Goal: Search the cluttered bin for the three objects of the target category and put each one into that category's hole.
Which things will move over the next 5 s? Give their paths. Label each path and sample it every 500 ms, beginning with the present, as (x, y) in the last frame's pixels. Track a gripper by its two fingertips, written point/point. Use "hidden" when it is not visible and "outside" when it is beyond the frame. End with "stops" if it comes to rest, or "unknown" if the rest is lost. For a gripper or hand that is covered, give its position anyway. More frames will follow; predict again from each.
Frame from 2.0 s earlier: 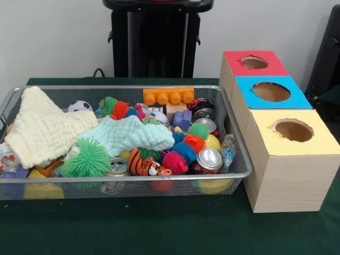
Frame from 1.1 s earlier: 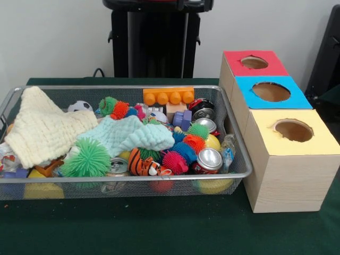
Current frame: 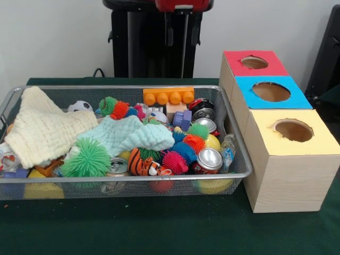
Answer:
purple toy brick: (182, 120) (182, 120) (182, 120) (182, 120) (182, 120) (182, 120) (182, 121) (180, 127) stops
gripper: (191, 46)/(171, 47) (196, 57)/(178, 59) (191, 70)/(173, 73) (187, 73)/(170, 76) (189, 78)/(172, 82) (188, 94)/(172, 98) (182, 113)/(166, 118) (179, 123)/(164, 127) (181, 126)/(166, 130) (183, 126)/(168, 130) (185, 128)/(170, 131)

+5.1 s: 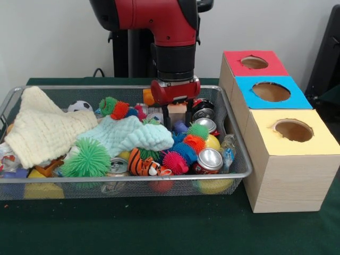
purple toy brick: (180, 128) (179, 125) (182, 121) (179, 120) stops
gripper: (185, 128)/(170, 132) (182, 126)/(167, 130) (168, 100)/(151, 103) (165, 75)/(148, 76) (169, 68)/(152, 69) (159, 69)/(143, 70) (144, 70)/(127, 71) (156, 74)/(141, 76) (155, 80)/(140, 83) (153, 85)/(137, 88) (174, 90)/(159, 93)

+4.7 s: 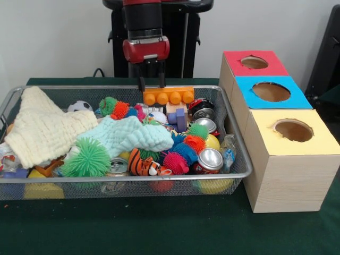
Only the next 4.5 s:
orange toy brick: (168, 96) (175, 97) (180, 99) (179, 99) (179, 99) (179, 99) (179, 99) (181, 101) (182, 103) (182, 104)
crushed black and red can: (202, 109) (204, 112) (205, 114) stops
gripper: (158, 88)/(143, 91) (176, 90)/(161, 93) (181, 93)/(166, 95) (180, 92)/(165, 94) (178, 93)/(163, 95) (178, 94)/(162, 95) (178, 95)/(161, 96) (181, 97)/(164, 98) (184, 105)/(166, 106) (183, 111)/(165, 112)

